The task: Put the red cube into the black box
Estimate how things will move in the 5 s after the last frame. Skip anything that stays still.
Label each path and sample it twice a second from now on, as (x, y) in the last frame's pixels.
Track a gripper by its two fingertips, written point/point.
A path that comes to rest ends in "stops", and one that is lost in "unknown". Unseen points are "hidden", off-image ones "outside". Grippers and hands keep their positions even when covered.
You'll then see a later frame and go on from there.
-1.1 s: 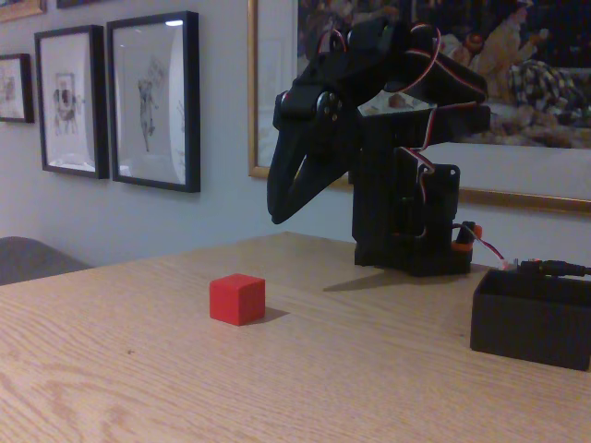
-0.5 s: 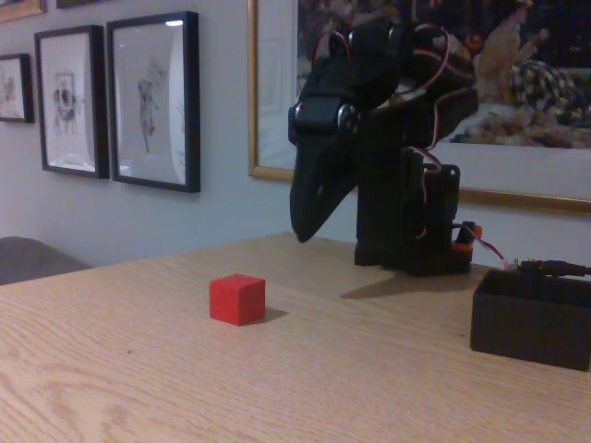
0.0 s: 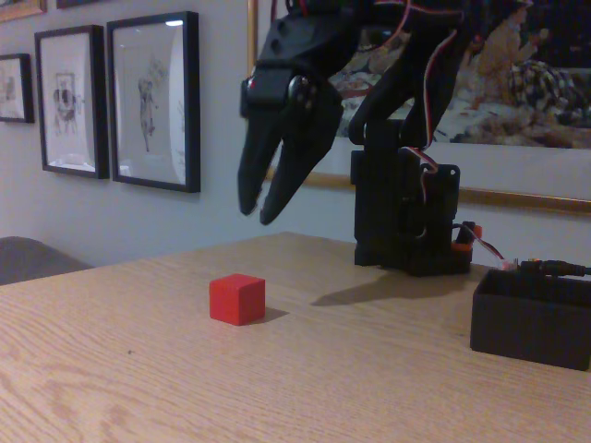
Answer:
red cube: (237, 299) (237, 299) (237, 299) (239, 298) (251, 277) (322, 214) (510, 246) (558, 309) (553, 319) stops
black robot gripper: (246, 214)/(264, 224) (236, 244)/(262, 248) (226, 275)/(261, 272) (221, 301)/(260, 293) (237, 293)/(268, 281) (316, 227)/(330, 221) (528, 257)/(499, 248) (579, 275)/(536, 276) (448, 233)/(436, 235) (274, 229)/(294, 238) (244, 230)/(266, 241)

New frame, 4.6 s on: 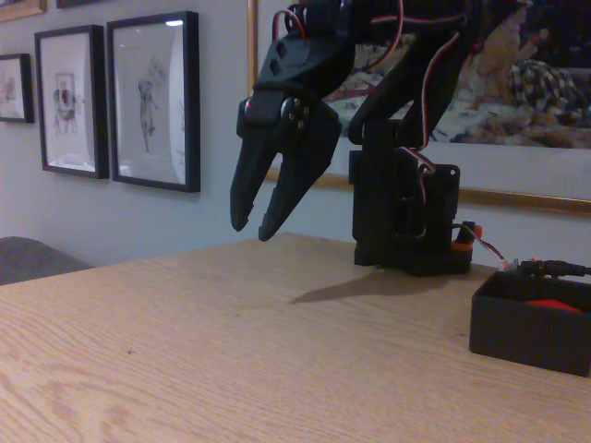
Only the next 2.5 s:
black robot gripper: (237, 230)/(263, 241) (246, 230)/(267, 241) (254, 230)/(270, 240) (260, 230)/(273, 240) stops

